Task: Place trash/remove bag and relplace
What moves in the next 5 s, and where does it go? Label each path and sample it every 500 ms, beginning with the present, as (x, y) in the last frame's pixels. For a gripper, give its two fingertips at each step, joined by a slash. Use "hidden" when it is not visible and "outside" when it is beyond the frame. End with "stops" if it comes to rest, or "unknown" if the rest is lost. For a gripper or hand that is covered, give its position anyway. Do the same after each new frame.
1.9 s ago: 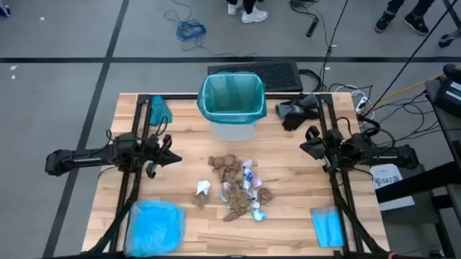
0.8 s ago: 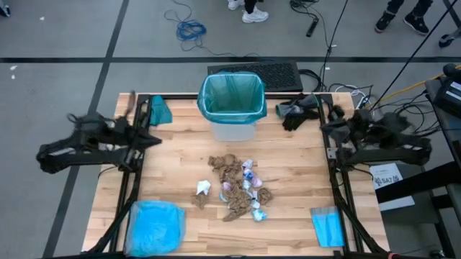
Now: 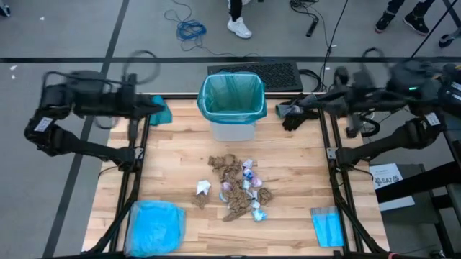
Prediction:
robot's left gripper: (168, 109)/(168, 109) (176, 122)/(176, 122) (188, 123)/(188, 123) (222, 125)/(222, 125) (230, 107)/(230, 107) (207, 122)/(207, 122) (185, 130)/(185, 130) (181, 145)/(181, 145) (183, 155)/(183, 155) (183, 158)/(183, 158) (187, 168)/(187, 168)
robot's right gripper: (306, 105)/(306, 105) (293, 123)/(293, 123) (292, 121)/(292, 121) (290, 118)/(290, 118) (289, 119)/(289, 119) (290, 126)/(290, 126) (286, 134)/(286, 134) (273, 150)/(273, 150) (260, 159)/(260, 159) (257, 169)/(257, 169) (251, 175)/(251, 175)

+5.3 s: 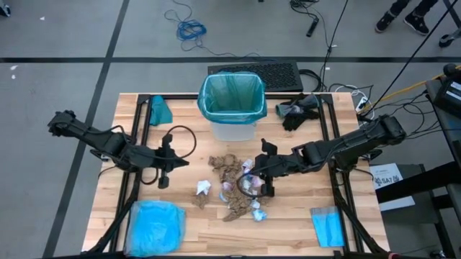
small brown paper wad: (264, 195) (264, 195) hidden hidden hidden (234, 87) hidden hidden hidden hidden hidden
robot's left gripper: (189, 164)/(189, 164) (190, 169)/(190, 169) (192, 172)/(192, 172) (193, 172)/(193, 172) (193, 171)/(193, 171) (194, 171)/(194, 171) (194, 171)/(194, 171) (193, 172)/(193, 172) (198, 183)/(198, 183) (205, 187)/(205, 187) (205, 187)/(205, 187)
robot's right gripper: (249, 173)/(249, 173) (262, 191)/(264, 184) (262, 200)/(265, 191) (259, 192)/(259, 192) (237, 141)/(237, 141) (238, 88)/(238, 88) (231, 95)/(237, 87) (232, 136)/(234, 126) (242, 187)/(244, 177) (258, 189)/(261, 182) (254, 184)/(258, 178)

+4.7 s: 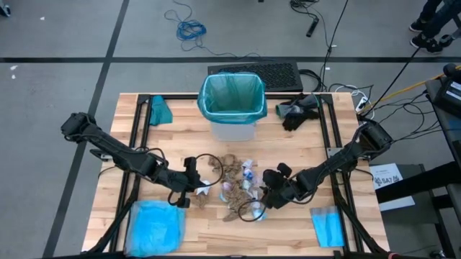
pink and white paper wad: (256, 182) (256, 182) (255, 183) (248, 149) (241, 115) (236, 79) hidden hidden hidden hidden hidden
white crumpled paper: (203, 187) (203, 187) (203, 187) (203, 187) (203, 187) (203, 187) (203, 187) (203, 187) (203, 187) (205, 181) (208, 153)
robot's left gripper: (205, 187)/(205, 187) (205, 187)/(205, 187) (205, 188)/(205, 188) (205, 188)/(205, 188) (205, 188)/(205, 188) (206, 188)/(206, 188) (206, 188)/(206, 188) (201, 196)/(201, 196) (203, 189)/(202, 196) (200, 187)/(201, 197) (204, 183)/(204, 184)
robot's right gripper: (259, 187)/(263, 180) (254, 184)/(257, 177) (255, 185)/(256, 183) (245, 179)/(245, 178) (235, 124)/(235, 124) (230, 80)/(232, 78) (224, 93)/(230, 84) (239, 150)/(242, 139) (256, 179)/(260, 169) (265, 187)/(269, 179) (265, 188)/(270, 180)

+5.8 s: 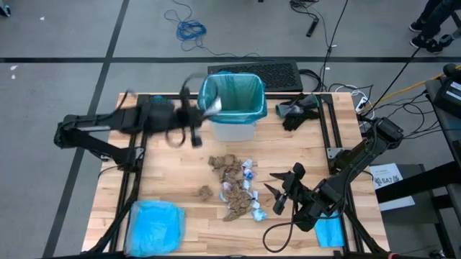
white crumpled paper: (213, 108) (222, 91) hidden hidden hidden hidden hidden hidden hidden hidden hidden
long brown paper scrap: (235, 185) (235, 185) (235, 185) (235, 185) (234, 184) (231, 181) (229, 151) (239, 105) (243, 82) hidden hidden
robot's left gripper: (218, 110)/(218, 111) (225, 96)/(225, 96) (225, 95)/(226, 102) (220, 126)/(219, 135) (211, 169)/(208, 178) (201, 188)/(199, 197) (196, 186)/(197, 195) (199, 186)/(200, 194) (202, 186)/(203, 195) (200, 190)/(201, 198) (202, 185)/(203, 193)
robot's right gripper: (265, 183)/(270, 175) (265, 179)/(270, 171) (263, 182)/(268, 173) (252, 188)/(256, 179) (238, 191)/(241, 183) (232, 185)/(232, 184) (234, 158)/(234, 158) (242, 106)/(242, 106) (247, 91)/(248, 90) (239, 111)/(242, 102) (237, 137)/(239, 125)

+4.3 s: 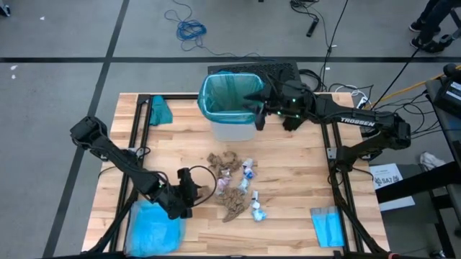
small brown paper wad: (205, 193) (205, 193) (206, 192) (209, 189) (216, 165) (220, 120) (224, 102) hidden hidden hidden hidden
blue and white paper wad: (259, 214) (259, 214) (259, 214) (259, 214) (259, 214) (259, 214) (259, 214) (258, 216) (253, 212) (251, 185) (248, 146)
robot's left gripper: (202, 189)/(203, 197) (201, 185)/(202, 193) (207, 188)/(207, 193) (210, 188)/(210, 188) (218, 161)/(218, 161) (218, 102)/(218, 102) (221, 98)/(221, 103) (215, 92)/(218, 105) (200, 130)/(200, 143) (201, 158)/(201, 171) (210, 174)/(211, 185)
robot's right gripper: (241, 104)/(243, 98) (238, 125)/(240, 114) (241, 155)/(243, 143) (253, 178)/(256, 165) (259, 188)/(262, 177) (260, 200)/(263, 189) (259, 218)/(259, 207) (257, 223)/(258, 213) (251, 215)/(251, 214) (248, 189)/(248, 189) (244, 142)/(244, 142)

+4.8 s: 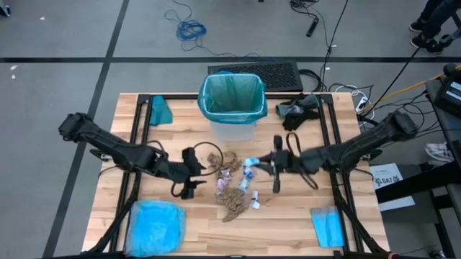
blue and white paper wad: (252, 162) (241, 121) (232, 89) hidden hidden hidden hidden hidden hidden hidden hidden
light blue paper wad: (220, 194) (220, 194) (220, 194) (221, 194) (223, 194) (224, 176) (220, 140) (219, 110) hidden hidden hidden
white printed paper scrap: (254, 200) (254, 200) (254, 200) (254, 200) (254, 200) (254, 200) (254, 200) (254, 200) (254, 200) (252, 201) (244, 202)
robot's left gripper: (207, 170)/(207, 182) (214, 177)/(214, 188) (216, 186)/(216, 197) (220, 192)/(220, 202) (223, 198)/(223, 199) (222, 176)/(222, 177) (222, 134)/(222, 134) (217, 100)/(217, 100) (218, 95)/(220, 105) (220, 100)/(221, 115) (215, 125)/(214, 140)
robot's right gripper: (250, 162)/(250, 162) (238, 107)/(238, 107) (229, 96)/(231, 90) (226, 101)/(229, 92) (234, 108)/(235, 101) (250, 142)/(250, 135) (249, 183)/(249, 176) (246, 197)/(246, 190) (242, 204)/(241, 198) (240, 207)/(240, 199) (234, 199)/(235, 194)

